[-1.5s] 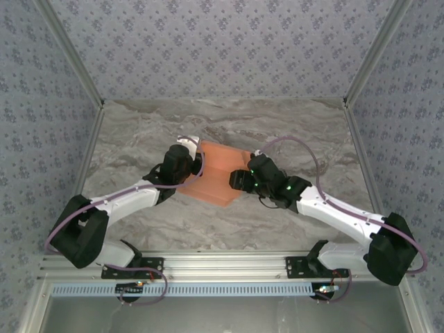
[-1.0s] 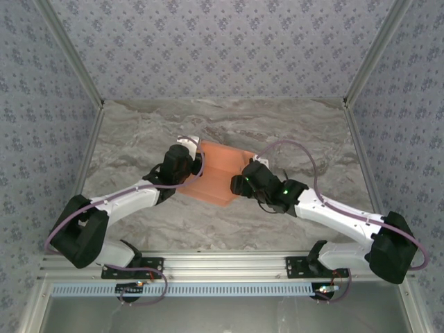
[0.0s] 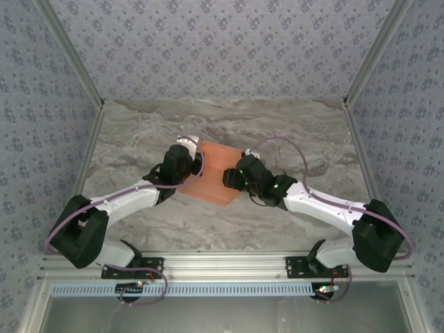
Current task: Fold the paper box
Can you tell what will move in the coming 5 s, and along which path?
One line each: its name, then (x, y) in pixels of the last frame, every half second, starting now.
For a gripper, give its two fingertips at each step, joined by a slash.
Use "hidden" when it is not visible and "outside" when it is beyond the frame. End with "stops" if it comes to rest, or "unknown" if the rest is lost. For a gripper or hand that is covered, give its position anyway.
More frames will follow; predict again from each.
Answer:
orange paper box: (214, 173) (214, 173) (213, 173) (211, 171) (210, 169) (207, 169) stops
robot's left gripper: (200, 152)/(201, 153) (200, 152)/(200, 152) (199, 153)/(200, 153) (194, 152)/(195, 152) stops
robot's right gripper: (227, 175)/(241, 177) (221, 176)/(235, 177) (222, 174)/(237, 171) (248, 161)/(264, 155) (260, 162)/(273, 161) (239, 165)/(249, 163) (232, 165)/(242, 163) (228, 169)/(235, 165) (226, 170)/(233, 166) (224, 167)/(234, 162) (229, 161)/(238, 158)

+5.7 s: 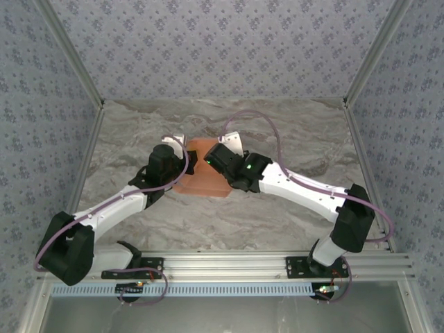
orange paper box: (206, 167) (205, 169) (206, 169) (207, 170) (207, 169) (207, 169) (206, 169) (207, 172) stops
robot's left gripper: (194, 151)/(195, 151) (194, 151)/(195, 151) (194, 152)/(194, 152) (193, 153)/(194, 153) (194, 153)/(194, 153) (195, 154)/(196, 154) (195, 154)/(196, 154) (195, 155)/(196, 155) (194, 159)/(194, 159) stops
robot's right gripper: (236, 158)/(240, 157) (233, 161)/(241, 159) (230, 165)/(238, 163) (235, 168)/(240, 167) (236, 164)/(240, 164) (238, 163)/(241, 162) (233, 160)/(244, 158) (226, 159)/(243, 157) (239, 150)/(257, 147) (242, 177)/(255, 173) (236, 172)/(243, 170)

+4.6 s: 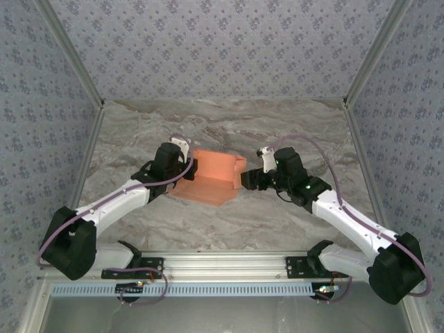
robot's left gripper: (195, 161)/(195, 161) (195, 161)/(195, 161) (194, 161)/(195, 161) (194, 160)/(195, 161) (197, 161)/(198, 161) (197, 163)/(198, 163) (197, 166)/(198, 165) (195, 165)/(196, 165) (195, 164)/(196, 164) (198, 169)/(199, 169) (202, 176)/(203, 176)
robot's right gripper: (241, 176)/(252, 172) (236, 171)/(242, 169) (232, 171)/(239, 169) (230, 170)/(238, 168) (238, 168)/(242, 167) (239, 165)/(240, 164) (238, 164)/(240, 163) (228, 165)/(238, 163) (226, 167)/(242, 164) (230, 153)/(249, 150) (256, 171)/(275, 170)

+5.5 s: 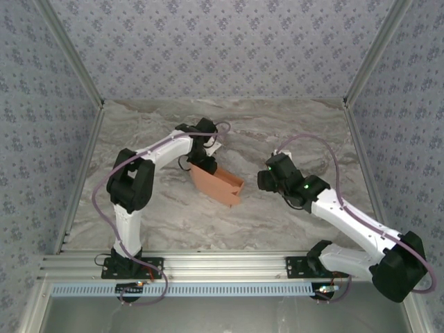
orange paper box: (216, 182) (204, 171) (206, 173) (215, 177) (221, 180) (222, 180) (219, 179) (214, 178) (208, 177) stops
robot's left gripper: (204, 171)/(211, 174) (202, 148)/(213, 152) (204, 149)/(214, 153) (209, 155)/(219, 159) (221, 155)/(229, 165) (222, 141)/(233, 148) (177, 120)/(193, 119) (159, 170)/(176, 166) (151, 178)/(167, 173) stops
robot's right gripper: (263, 176)/(281, 176) (253, 173)/(269, 173) (250, 173)/(266, 172) (250, 173)/(266, 172) (249, 177)/(265, 175) (251, 179)/(266, 178) (253, 174)/(267, 173) (239, 189)/(252, 185) (228, 188)/(241, 183) (222, 166)/(232, 161) (221, 168)/(225, 165)

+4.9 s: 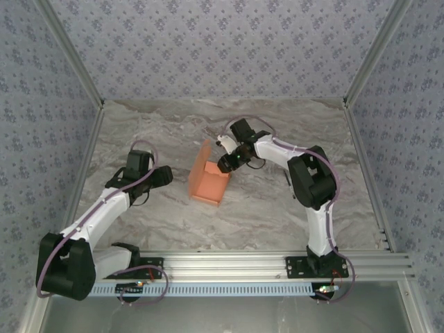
orange paper box: (208, 178) (209, 174) (210, 171) (216, 167) (223, 163) (225, 164) (227, 163) (229, 163) stops
robot's left gripper: (150, 177)/(167, 173) (151, 177)/(167, 173) (152, 178)/(169, 174) (152, 180)/(169, 176) (160, 188)/(175, 184) (191, 186)/(205, 183) (201, 177)/(211, 175) (204, 173)/(213, 172) stops
robot's right gripper: (221, 169)/(226, 165) (222, 168)/(224, 167) (231, 172)/(232, 170) (237, 172)/(239, 170) (246, 171)/(247, 171) (246, 173)/(247, 172) (247, 174)/(248, 173) (251, 173)/(253, 172) (247, 171)/(254, 167) (247, 170)/(256, 166) (251, 171)/(254, 170)

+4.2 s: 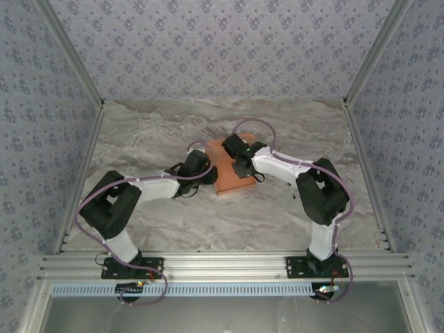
thin black pen: (289, 184) (289, 184) (289, 184) (289, 184) (289, 184) (289, 184) (289, 184) (276, 184) (259, 185) (242, 185) (239, 183)
robot's left gripper: (205, 173)/(214, 172) (205, 174)/(214, 173) (205, 174)/(214, 173) (202, 174)/(217, 173) (196, 182)/(212, 181) (190, 178)/(207, 178) (187, 178)/(205, 178) (186, 178)/(204, 178) (175, 178)/(193, 176) (169, 178)/(187, 176) (168, 179)/(186, 176)
robot's right gripper: (245, 170)/(254, 166) (248, 170)/(255, 167) (251, 171)/(253, 170) (249, 179)/(256, 176) (246, 177)/(258, 173) (280, 175)/(295, 174) (286, 186)/(297, 186) (288, 185)/(290, 185) (276, 171)/(277, 171) (237, 177)/(238, 176) (234, 179)/(235, 178)

